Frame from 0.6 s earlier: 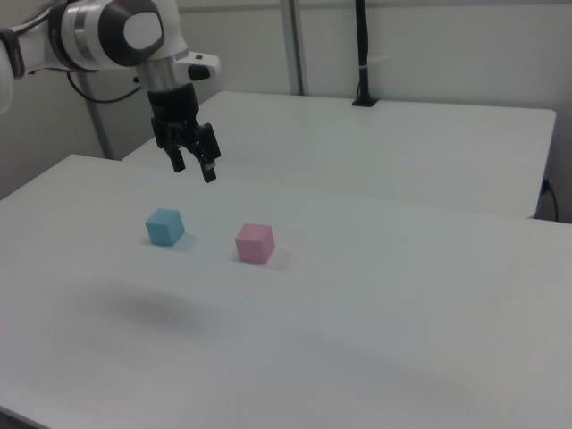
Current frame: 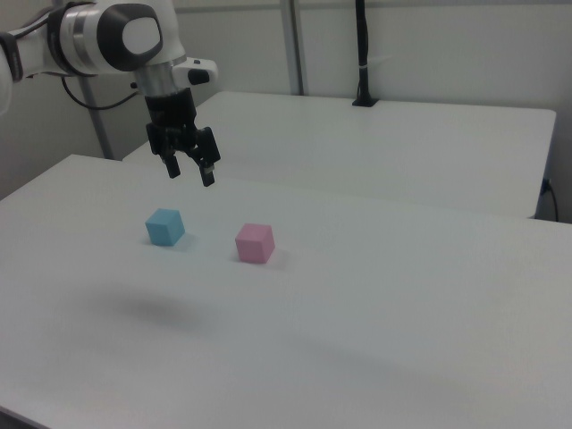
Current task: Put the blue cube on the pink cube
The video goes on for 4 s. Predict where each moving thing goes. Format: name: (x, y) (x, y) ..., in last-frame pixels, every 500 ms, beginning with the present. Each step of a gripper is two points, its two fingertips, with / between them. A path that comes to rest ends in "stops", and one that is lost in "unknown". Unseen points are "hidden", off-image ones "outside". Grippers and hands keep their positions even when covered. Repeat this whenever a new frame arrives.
blue cube: (165, 227) (165, 227) (165, 227) (165, 227) (171, 209) (180, 178) (207, 192) (237, 211) (246, 218)
gripper: (210, 184)/(179, 177) (197, 187)/(165, 179) (173, 201)/(142, 195) (172, 220)/(145, 214) (180, 231)/(156, 228) (190, 180)/(172, 178) (269, 197)/(247, 195) (262, 217)/(241, 214) (260, 221)/(239, 218)

